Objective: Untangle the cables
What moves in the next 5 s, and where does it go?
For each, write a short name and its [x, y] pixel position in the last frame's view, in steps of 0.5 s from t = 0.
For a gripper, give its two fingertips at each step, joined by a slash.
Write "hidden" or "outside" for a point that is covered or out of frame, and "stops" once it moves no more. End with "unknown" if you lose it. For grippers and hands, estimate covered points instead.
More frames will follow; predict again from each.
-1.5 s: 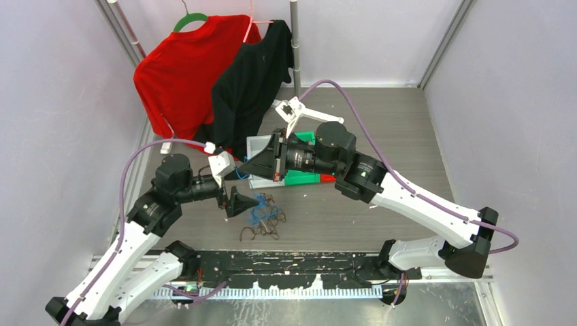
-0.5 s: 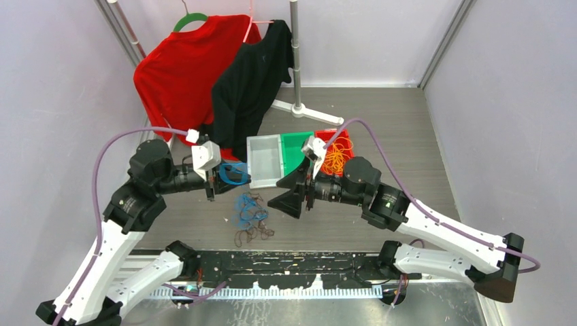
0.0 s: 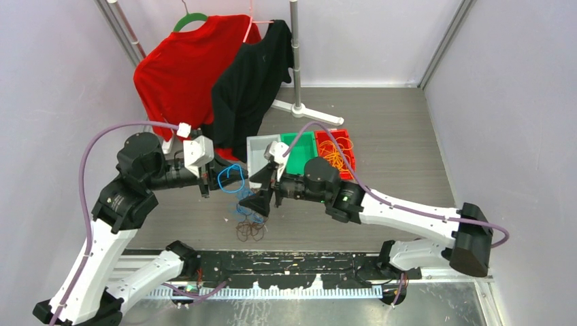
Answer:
blue cable: [235, 183] [214, 169] [193, 156] [180, 157] [223, 169] [214, 178] hidden hidden hidden [270, 158] [268, 159]
blue cable: [250, 212] [258, 215] [267, 218] stops
blue cable: [253, 217] [261, 219] [269, 220] stops
brown cable: [251, 228] [256, 228] [262, 228] stops
left gripper: [246, 171]/[246, 167] [234, 154]/[233, 149] [222, 138]/[220, 131] [215, 130]/[214, 124] [245, 164]/[244, 160] [243, 179]/[242, 175] [233, 191]/[224, 169] [223, 203]/[206, 163] [215, 212]/[192, 159] [211, 214]/[186, 160] [209, 215]/[183, 160]
right gripper: [239, 203]/[250, 179] [243, 207]/[250, 192] [248, 211]/[251, 204] [248, 207]/[251, 205] [244, 188]/[257, 164] [230, 193]/[237, 171] [247, 176]/[251, 160] [266, 158]/[266, 149] [276, 147]/[273, 143] [269, 152]/[265, 147] [265, 155]/[261, 151]

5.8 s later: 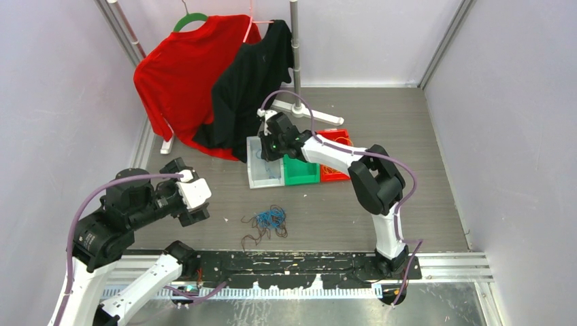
blue cable: [270, 219] [270, 219] [270, 219] [270, 219] [270, 219] [270, 219] [270, 219] [270, 219] [267, 216] [258, 211] [246, 205]
blue cable: [272, 221] [272, 221] [272, 221] [272, 221] [272, 221] [272, 221] [272, 221] [272, 221] [270, 219] [264, 213] [257, 210]
brown cable: [264, 228] [264, 228] [264, 228] [264, 228] [264, 228] [264, 228] [264, 228] [264, 228] [263, 226] [260, 222] [255, 221]
left gripper: [208, 215]/[181, 159] [211, 212]/[184, 157] [212, 211]/[183, 156] [212, 211]/[182, 156] [212, 211]/[182, 156] [212, 209]/[182, 155] [214, 209]/[184, 155] [216, 210]/[189, 158] [217, 215]/[191, 162] [227, 216]/[207, 171] [240, 205]/[231, 179]
right gripper: [266, 159]/[262, 157] [264, 154]/[259, 151] [268, 158]/[262, 156] [267, 164]/[260, 164] [266, 150]/[255, 153] [278, 157]/[267, 160] [281, 184]/[272, 184] [276, 219]/[269, 214] [276, 209]/[272, 206] [263, 196]/[259, 192] [246, 188]/[244, 185]

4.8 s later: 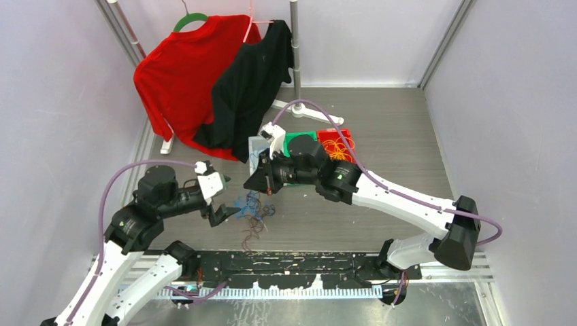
blue cable: [248, 206] [242, 202] [235, 198] [233, 200] [231, 203] [234, 203] [229, 201] [230, 207] [231, 206] [232, 202] [233, 198]
blue cable: [259, 211] [252, 210] [245, 209] [242, 209] [243, 215] [249, 216] [241, 216] [239, 221] [242, 220] [244, 217] [247, 214]
brown cable: [256, 222] [252, 220] [247, 219] [246, 223] [244, 226] [250, 225] [242, 226] [243, 228] [245, 227] [247, 225] [249, 224]
left gripper: [241, 210]/[230, 179] [240, 195]/[234, 178] [239, 180]/[239, 177] [239, 184]/[239, 181] [239, 185]/[239, 181] [240, 187]/[240, 184] [237, 185]/[237, 182] [240, 189]/[240, 186] [240, 187]/[240, 184] [240, 183]/[240, 179] [239, 178]/[239, 173]
right gripper: [245, 188]/[243, 185] [247, 189]/[246, 186] [248, 190]/[249, 186] [237, 188]/[238, 184] [235, 194]/[237, 187] [236, 194]/[238, 189] [230, 193]/[234, 186] [229, 198]/[235, 189] [235, 198]/[242, 187] [241, 196]/[249, 184] [247, 194]/[256, 180]

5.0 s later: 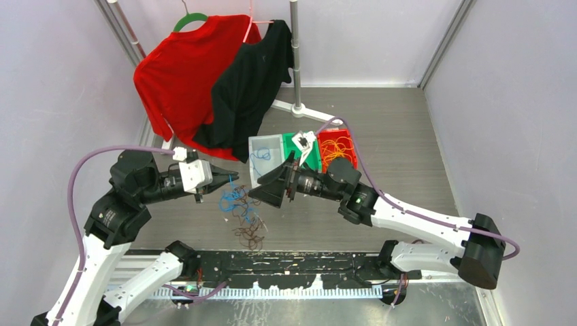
blue cable: [233, 198] [234, 197] [236, 191] [222, 178] [223, 174] [227, 178] [225, 176] [218, 149] [203, 139] [224, 169] [228, 180]
blue cable: [247, 213] [249, 214] [244, 211] [232, 214] [239, 219] [239, 219] [238, 221] [250, 234] stops
left gripper: [239, 177]/[239, 173] [238, 176]/[238, 171] [233, 164]/[233, 161] [223, 145]/[221, 141] [221, 145]/[220, 139] [226, 152]/[225, 147] [226, 149]/[225, 144] [210, 127]/[208, 120] [194, 113]/[191, 106] [221, 142]/[220, 137] [226, 157]/[225, 153]
right gripper: [248, 194]/[257, 180] [228, 192]/[234, 184] [228, 191]/[230, 187] [244, 203]/[247, 198] [245, 202]/[251, 192] [231, 196]/[240, 180] [212, 198]/[214, 194] [226, 207]/[229, 204] [231, 209]/[234, 206] [236, 192]/[249, 169] [234, 194]/[240, 173]

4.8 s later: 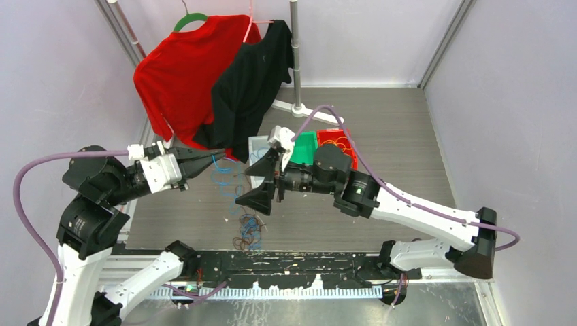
blue cable: [227, 178] [230, 184] [256, 152] [268, 155] [266, 159] [258, 152] [261, 159] [266, 162] stops
left gripper: [225, 154]/[225, 150] [227, 163]/[225, 159] [231, 193]/[220, 158] [220, 207]/[210, 166] stops
right gripper: [235, 201]/[244, 172] [231, 180]/[232, 176] [263, 147]/[263, 144] [281, 145]/[280, 141] [272, 148]/[269, 143] [259, 144]/[257, 140] [266, 157]/[263, 153] [280, 159]/[277, 155] [271, 164]/[267, 162] [268, 161]/[258, 161] [273, 171]/[262, 172]

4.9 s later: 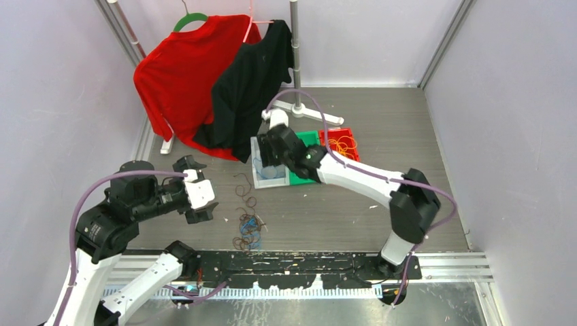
blue cable: [252, 235] [252, 235] [251, 235] [250, 234] [250, 231] [251, 225] [245, 222] [242, 223] [241, 221] [238, 211] [236, 203]
brown cable: [247, 221] [247, 221] [247, 220] [246, 220] [247, 216] [249, 211] [247, 211] [245, 211] [243, 210] stops
left gripper: [218, 204]/[206, 165] [218, 209]/[206, 169] [218, 213]/[207, 173] [218, 216]/[209, 177] [218, 218]/[210, 180] [220, 220]/[212, 182] [229, 225]/[226, 193] [234, 225]/[234, 205] [239, 216]/[239, 211] [233, 203]/[233, 200] [230, 189]/[229, 186]
right gripper: [275, 165]/[263, 167] [259, 220]/[249, 216] [254, 243]/[245, 235] [257, 242]/[249, 234] [260, 237]/[254, 231] [261, 228]/[257, 224] [251, 216]/[249, 213] [245, 215]/[243, 212] [242, 212]/[241, 210] [245, 217]/[245, 211] [248, 217]/[255, 203]

